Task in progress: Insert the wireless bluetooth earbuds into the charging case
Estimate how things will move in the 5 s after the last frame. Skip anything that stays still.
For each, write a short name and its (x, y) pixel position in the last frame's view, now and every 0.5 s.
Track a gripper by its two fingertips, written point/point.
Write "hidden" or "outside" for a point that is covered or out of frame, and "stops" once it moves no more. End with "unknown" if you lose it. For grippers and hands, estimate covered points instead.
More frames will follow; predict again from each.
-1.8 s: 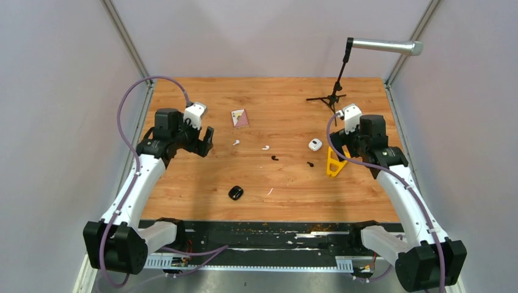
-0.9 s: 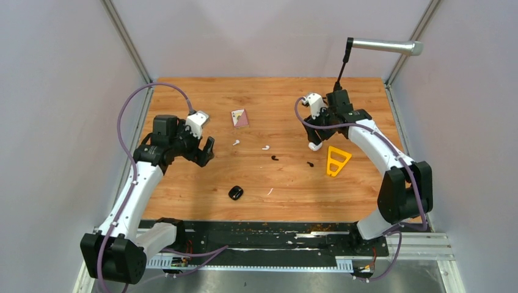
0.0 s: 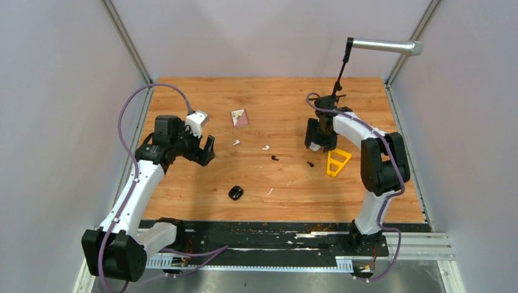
white charging case: (315, 145) (315, 145) (315, 145) (315, 145) (315, 145) (315, 145) (316, 144) (316, 143) hidden hidden (266, 120)
robot's left gripper: (197, 146)/(215, 155) (198, 148)/(216, 157) (199, 146)/(217, 155) (200, 148)/(217, 156) (200, 148)/(217, 156) (200, 148)/(218, 156) (200, 147)/(218, 156) (201, 148)/(218, 157) (201, 148)/(219, 156) (218, 127)/(232, 137) (254, 108)/(262, 123)
robot's right gripper: (308, 148)/(323, 151) (309, 144)/(321, 146) (305, 145)/(319, 143) (306, 145)/(320, 142) (308, 145)/(320, 142) (310, 147)/(320, 144) (308, 148)/(320, 143) (310, 148)/(321, 143) (312, 146)/(319, 142) (299, 138)/(303, 127) (272, 127)/(272, 115)

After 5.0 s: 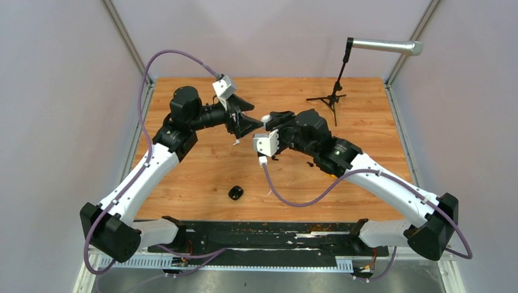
white charging case: (266, 120) (266, 110) (262, 109) (262, 112) (262, 126) (259, 132) stops
robot's left gripper: (254, 107)/(263, 123) (260, 105)/(268, 119) (266, 113)/(267, 118) (264, 116)/(264, 117) (261, 130)/(262, 133) (260, 136)/(261, 139) stops
robot's right gripper: (271, 126)/(271, 114) (269, 116)/(270, 104) (265, 114)/(266, 104) (272, 140)/(273, 111) (271, 135)/(272, 117) (266, 141)/(267, 126) (265, 139)/(265, 132) stops

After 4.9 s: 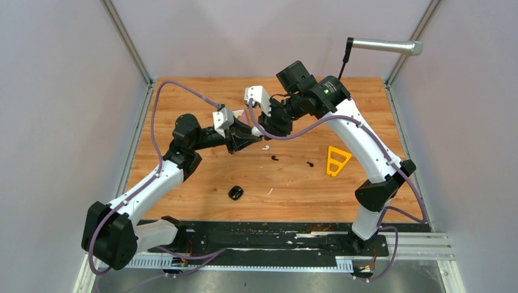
white charging case: (257, 131) (257, 130) (257, 130) (258, 132) (261, 132) (259, 131) (242, 122) (235, 122) stops
robot's left gripper: (261, 133)/(262, 137) (261, 131)/(262, 137) (261, 132)/(263, 136) (262, 134)/(262, 139) (262, 136)/(263, 142) (260, 135)/(261, 139) (244, 127)/(246, 131) (233, 126)/(236, 130) (232, 130)/(235, 134) stops
robot's right gripper: (266, 138)/(266, 132) (265, 137)/(266, 131) (264, 139)/(266, 128) (265, 138)/(269, 124) (266, 130)/(271, 118) (271, 126)/(276, 111) (286, 120)/(295, 110) (277, 134)/(281, 133) (268, 142)/(274, 141) (267, 145)/(272, 144) (265, 145)/(270, 145)

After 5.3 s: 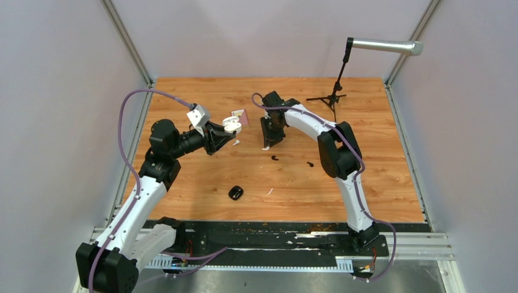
white charging case: (232, 125) (232, 124) (232, 123) (236, 119) (240, 120) (243, 123) stops
white earbud: (265, 147) (267, 148) (268, 146) (277, 115) (271, 107) (255, 115) (248, 119) (247, 121) stops
robot's left gripper: (232, 130)/(235, 134) (232, 130)/(235, 134) (232, 129)/(235, 132) (236, 124)/(238, 128) (245, 129)/(247, 133) stops
robot's right gripper: (265, 146)/(270, 146) (266, 148)/(269, 148) (268, 145)/(271, 145) (275, 113)/(278, 111) (266, 106)/(267, 101) (252, 115)/(253, 111) (249, 119)/(249, 115) (249, 125)/(249, 121) (250, 121)/(249, 117) stops

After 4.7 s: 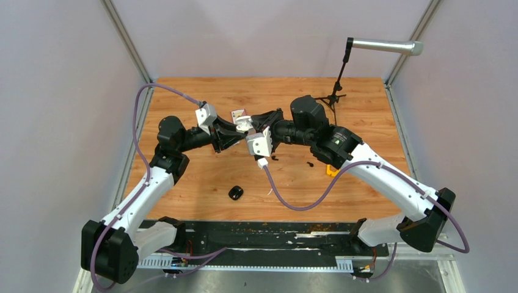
white charging case: (244, 124) (244, 124) (244, 124) (244, 124) (244, 125) (243, 126) (243, 125) (230, 107) (220, 101) (217, 102) (216, 103)
white earbud: (247, 124) (247, 124) (247, 124) (247, 125) hidden hidden (246, 126) (234, 108) (224, 102) (221, 104) (220, 105)
robot's left gripper: (245, 130)/(247, 134) (245, 129)/(247, 134) (245, 129)/(247, 134) (245, 129)/(247, 134) (245, 130)/(247, 135) (245, 132)/(247, 137) (244, 131)/(246, 136) (234, 108)/(237, 113) (218, 104)/(222, 108) (217, 108)/(221, 112) (217, 109)/(221, 113)
robot's right gripper: (252, 122)/(251, 119) (253, 123)/(252, 119) (253, 123)/(252, 119) (253, 125)/(252, 121) (251, 125)/(250, 121) (255, 132)/(251, 120) (260, 128)/(258, 109) (283, 115)/(287, 109) (247, 134)/(254, 131) (236, 136)/(244, 135) (237, 139)/(243, 137)

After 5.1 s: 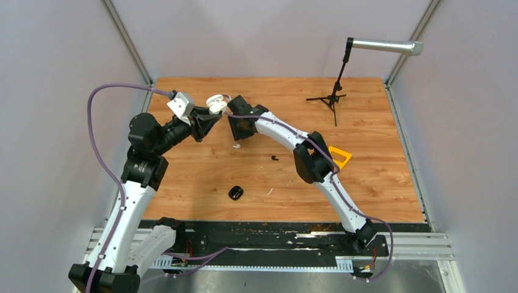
white earbud: (236, 146) (236, 146) (238, 147) (244, 148) (247, 149) (248, 149) stops
robot's right gripper: (237, 140)/(243, 138) (237, 143)/(244, 141) (237, 145)/(241, 144) (245, 148)/(250, 146) (249, 149)/(254, 147) (248, 148)/(253, 146) (244, 141)/(249, 138) (246, 146)/(251, 143) stops

